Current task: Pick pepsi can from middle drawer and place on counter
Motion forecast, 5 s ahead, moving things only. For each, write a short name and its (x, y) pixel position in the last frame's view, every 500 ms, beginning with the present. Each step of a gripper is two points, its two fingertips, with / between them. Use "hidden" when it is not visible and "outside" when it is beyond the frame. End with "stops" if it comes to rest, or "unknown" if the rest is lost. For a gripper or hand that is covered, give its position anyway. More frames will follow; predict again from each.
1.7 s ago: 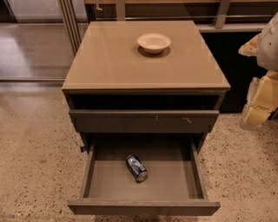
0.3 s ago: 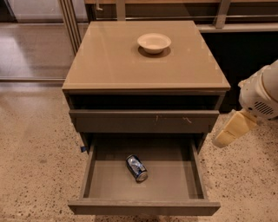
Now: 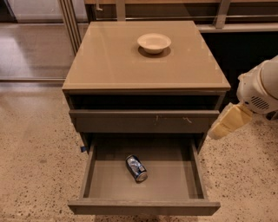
robot gripper: (212, 135)/(239, 78) (211, 139)/(242, 82) (196, 147)/(229, 100) (174, 159)/(209, 124) (167, 163)/(202, 132) (162, 172)/(198, 145) (151, 175)/(187, 153) (143, 174)/(177, 156) (137, 175)/(170, 157) (129, 175)/(161, 158) (121, 176)/(151, 160)

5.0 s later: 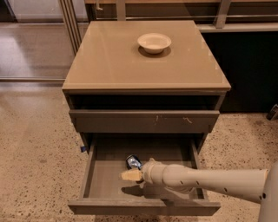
blue pepsi can: (137, 168) (137, 168) (135, 168) (133, 168) (132, 168) (132, 168) (137, 161) (142, 153) (145, 150) (156, 160) (157, 165)
robot gripper: (121, 176)/(151, 160) (119, 184)/(150, 165) (121, 183)/(147, 167) (124, 177)/(143, 167) (126, 175)/(142, 166) (126, 175)/(142, 166) (132, 168)/(146, 159) (138, 161)/(151, 150) (141, 160)/(153, 147) (154, 173)/(164, 158) (155, 176)/(165, 162)

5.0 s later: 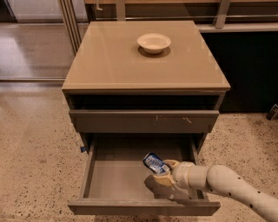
blue pepsi can: (157, 165) (158, 157) (161, 140) (160, 128) (160, 113) (160, 96) (160, 79) (161, 62) (157, 46) (159, 37) (165, 40)
robot gripper: (155, 176)/(165, 162) (156, 170)/(166, 153) (157, 154)/(169, 135) (157, 143)/(169, 123) (156, 129)/(170, 107) (156, 112)/(170, 89) (156, 95)/(171, 72) (159, 79)/(175, 55) (155, 62)/(169, 41) (156, 51)/(173, 31) (161, 52)/(177, 35)

